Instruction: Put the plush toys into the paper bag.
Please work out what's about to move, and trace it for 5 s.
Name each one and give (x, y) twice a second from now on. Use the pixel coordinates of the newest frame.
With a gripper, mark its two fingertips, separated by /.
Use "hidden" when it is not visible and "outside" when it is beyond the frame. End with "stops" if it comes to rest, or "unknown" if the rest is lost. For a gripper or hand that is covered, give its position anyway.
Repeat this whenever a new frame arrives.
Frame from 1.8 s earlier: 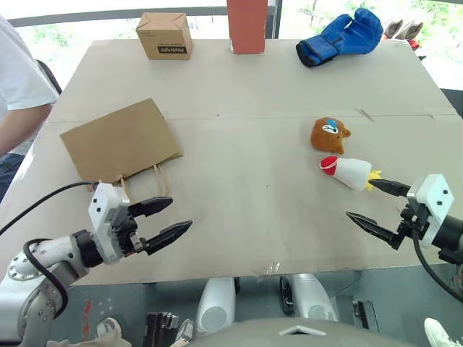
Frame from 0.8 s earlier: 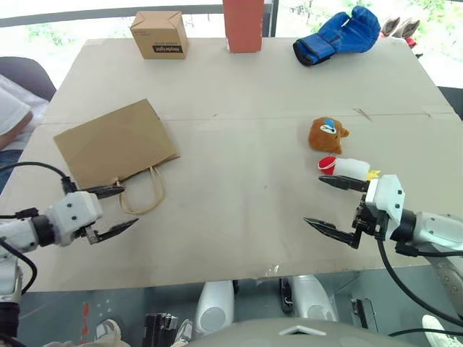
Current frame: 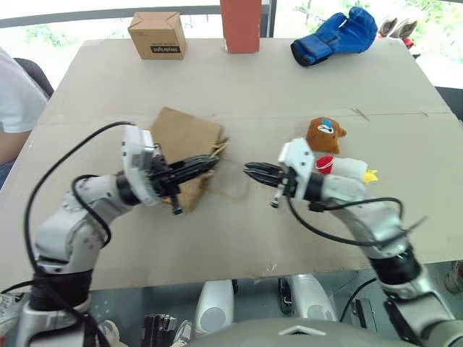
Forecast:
brown paper bag: (176, 158) (201, 156) (205, 140) (211, 142) (211, 126) (210, 126) (216, 131) (219, 135) (210, 143) stops
white, red and yellow plush toy: (347, 172) (347, 172) (347, 172) (347, 172) (347, 172) (346, 168) (295, 151) (241, 141) (216, 146) stops
left gripper: (217, 156)/(219, 159) (241, 140)/(243, 142) (195, 64)/(198, 67) (196, 70)/(199, 72) (211, 86)/(214, 87) (216, 83)/(219, 85) (227, 88)/(230, 90) (235, 91)/(237, 93) (234, 99)/(237, 101) (226, 95)/(229, 98) (225, 90)/(228, 93)
right gripper: (245, 165)/(243, 170) (216, 179)/(216, 182) (202, 172)/(201, 176) (211, 170)/(210, 173) (283, 116)/(256, 146) (330, 150)/(317, 167) (297, 146)/(293, 158) (242, 134)/(240, 147) (217, 135)/(217, 150) (268, 119)/(259, 149) (324, 128)/(318, 142)

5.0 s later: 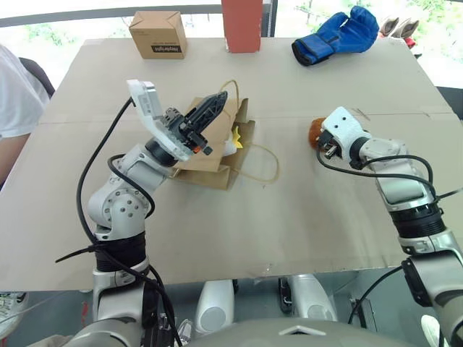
brown paper bag: (211, 142) (207, 141) (194, 139) (193, 140) (190, 144) (182, 150) (181, 152) (183, 150) (183, 150) (220, 134) (246, 121)
white, red and yellow plush toy: (216, 147) (215, 146) hidden hidden hidden hidden hidden hidden (184, 147) (228, 129) (259, 116)
brown bear plush toy: (326, 135) (270, 133) (217, 147) (216, 151) (215, 154) (205, 157) (203, 157) (206, 155) (206, 154) (231, 133) (249, 118)
left gripper: (225, 90)/(228, 93) (218, 85)/(221, 87) (229, 96)/(232, 98) (226, 99)/(229, 101) (220, 100)/(223, 102) (215, 100)/(218, 103) (200, 89)/(203, 92) (192, 77)/(195, 80) (187, 78)/(191, 81) (197, 64)/(200, 66) (212, 68)/(219, 72)
right gripper: (324, 128)/(318, 142) (266, 131)/(267, 137) (213, 143)/(213, 152) (216, 148)/(215, 155) (218, 149)/(217, 162) (210, 150)/(209, 173) (243, 158)/(234, 174) (261, 172)/(256, 174) (252, 164)/(249, 165) (269, 124)/(266, 127) (299, 101)/(289, 106)

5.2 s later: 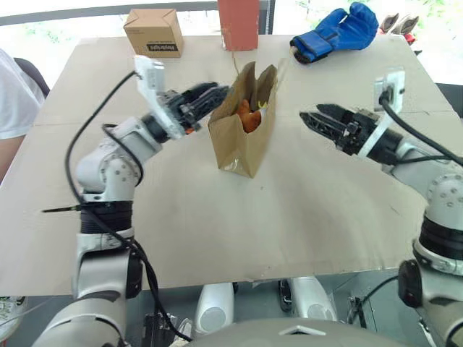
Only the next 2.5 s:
brown paper bag: (244, 121) (247, 121) (249, 113) (248, 107) (259, 142) (257, 149)
left gripper: (218, 84)/(229, 87) (215, 136)/(233, 151) (221, 127)/(245, 137) (232, 119)/(237, 119) (229, 140)/(231, 142) (210, 132)/(223, 160)
right gripper: (316, 106)/(299, 114) (265, 135)/(258, 143) (236, 144)/(234, 147) (250, 145)/(248, 148) (359, 159)/(341, 194) (360, 153)/(339, 191)

